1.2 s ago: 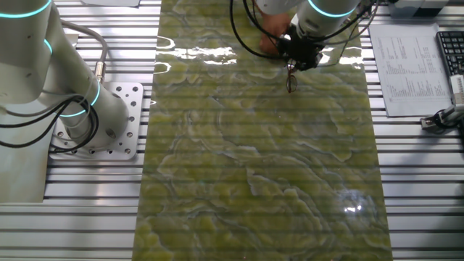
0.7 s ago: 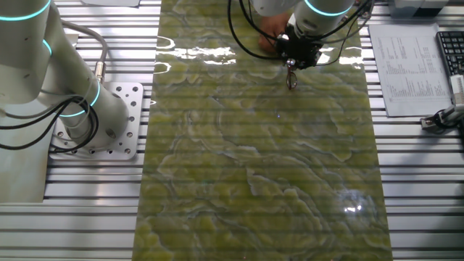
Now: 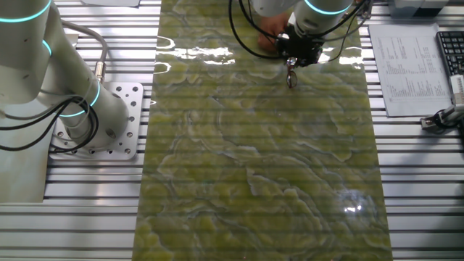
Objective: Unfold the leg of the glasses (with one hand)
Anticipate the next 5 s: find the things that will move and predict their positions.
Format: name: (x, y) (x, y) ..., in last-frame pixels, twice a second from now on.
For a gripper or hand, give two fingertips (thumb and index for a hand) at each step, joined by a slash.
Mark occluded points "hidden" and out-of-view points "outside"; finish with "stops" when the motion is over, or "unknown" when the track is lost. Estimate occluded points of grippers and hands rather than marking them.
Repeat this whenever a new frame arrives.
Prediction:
human hand: (288, 44)/(282, 52) (288, 42)/(283, 50) (289, 40)/(283, 48) (290, 37)/(284, 46) (291, 34)/(284, 44) (213, 7)/(204, 15) (194, 4)/(185, 9) stops
gripper: (286, 65)/(293, 68) (290, 66)/(293, 67) (293, 63)/(294, 63) (294, 64)/(294, 64) (297, 69)/(297, 69) (299, 67)/(299, 67) (299, 65)/(299, 66) (300, 61)/(300, 62) (301, 61)/(301, 61) (301, 58)/(301, 59) (301, 54)/(301, 54)

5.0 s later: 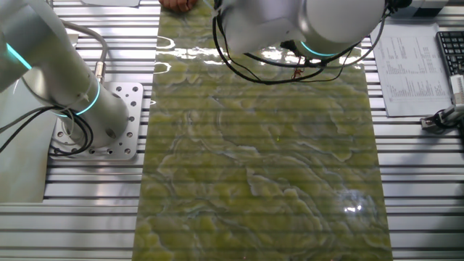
red-framed glasses: (298, 67) (299, 67) (299, 66) (299, 68) (299, 78) stops
gripper: (301, 54)/(301, 54) (302, 53)/(302, 53) (302, 52)/(302, 52) (302, 50)/(302, 50) (299, 49)/(305, 51) (300, 49)/(307, 51) (314, 48)/(321, 50) (318, 53)/(325, 56) (323, 51)/(323, 51) (323, 55)/(323, 55) (319, 60)/(319, 60)

